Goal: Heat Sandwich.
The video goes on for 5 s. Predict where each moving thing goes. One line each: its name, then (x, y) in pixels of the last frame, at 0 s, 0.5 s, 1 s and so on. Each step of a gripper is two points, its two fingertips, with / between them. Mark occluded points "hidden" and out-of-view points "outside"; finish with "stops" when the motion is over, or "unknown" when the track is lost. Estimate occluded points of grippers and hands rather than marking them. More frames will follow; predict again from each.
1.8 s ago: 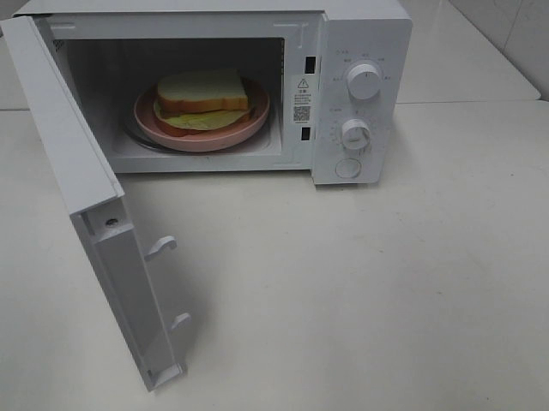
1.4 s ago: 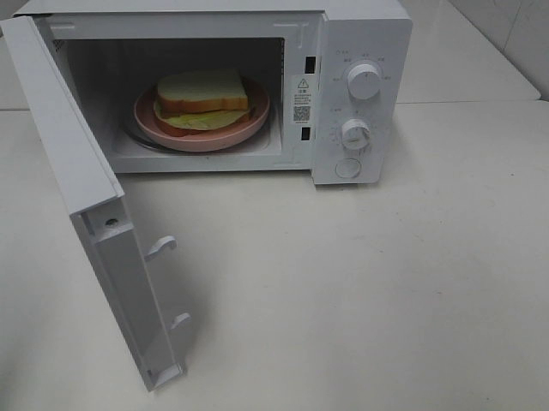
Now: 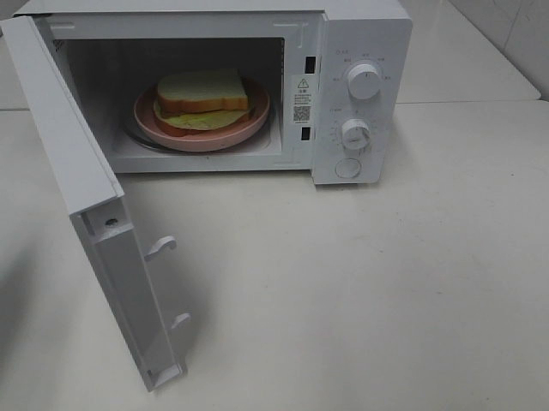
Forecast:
white microwave door: (91, 193) (98, 190) (105, 187) (164, 137) (175, 115) (174, 107) stops
left gripper: outside outside (43, 121)/(47, 130) (99, 92)/(104, 100) (159, 73)/(166, 80) (212, 70)/(219, 75) (254, 72)/(261, 77) (271, 73)/(278, 78) (261, 81)/(267, 85) (247, 102)/(256, 107) (233, 146)/(247, 153)

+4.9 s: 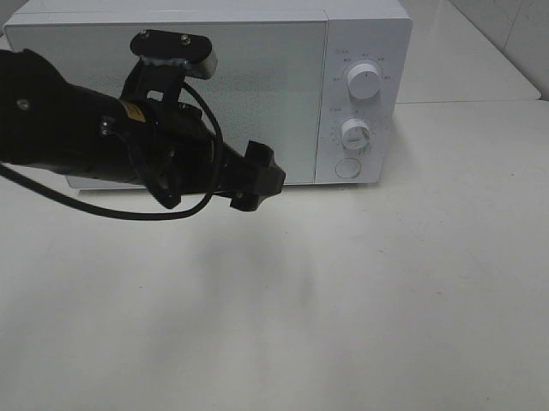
left gripper: (256, 146)/(270, 154) (143, 143)/(156, 150) (31, 139)/(42, 146) outside outside outside outside outside outside outside outside

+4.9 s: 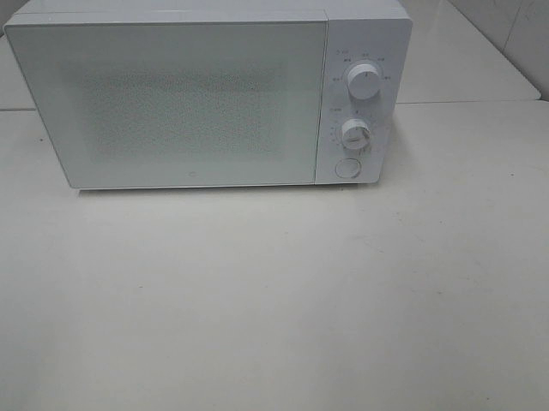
right gripper: outside outside outside outside (518, 98)/(546, 88) (487, 96)/(517, 88) (432, 106)/(469, 100) (389, 126)/(431, 125) (363, 140)/(405, 141) (344, 139)/(387, 140) (333, 133)/(377, 134)

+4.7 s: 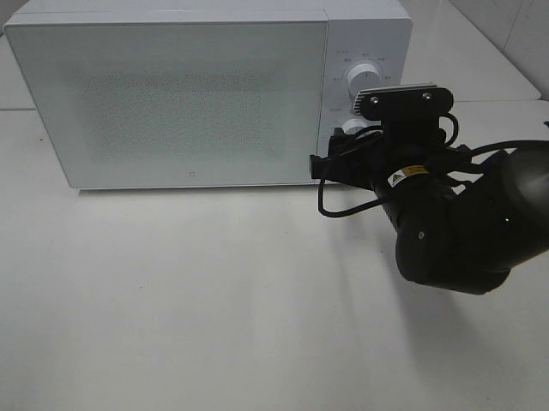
right gripper: (337, 136)/(380, 137) (331, 130)/(374, 132) (329, 135)/(372, 137) (327, 132)/(371, 134) (337, 132)/(368, 133) (341, 131)/(367, 135) (342, 129)/(367, 137) (346, 126)/(364, 140) (351, 123)/(358, 145) (355, 120)/(353, 147) (357, 120)/(350, 147)

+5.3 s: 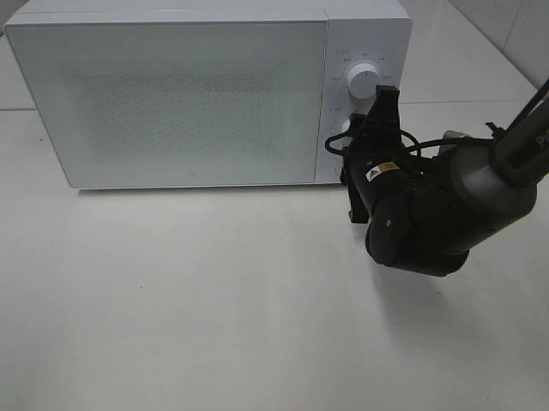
right gripper: (357, 120)/(350, 147) (356, 117)/(347, 158) (356, 113)/(343, 169) (354, 103)/(341, 178) (375, 111)/(368, 190) (383, 118)/(389, 184) (341, 188)/(362, 188) (339, 245)/(371, 200) (435, 284)/(465, 247) outside outside

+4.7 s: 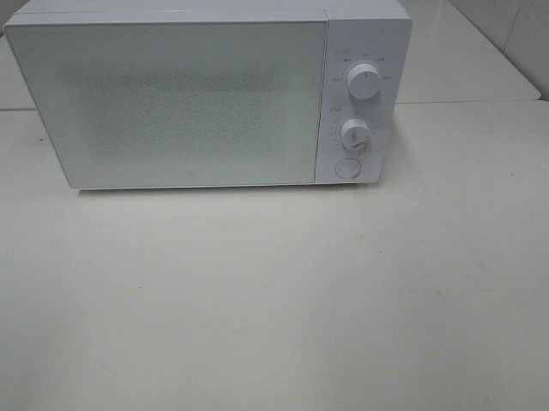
right gripper: outside outside outside outside outside outside outside outside (531, 108)/(547, 101) (490, 137)/(520, 138) (430, 163)/(466, 168)

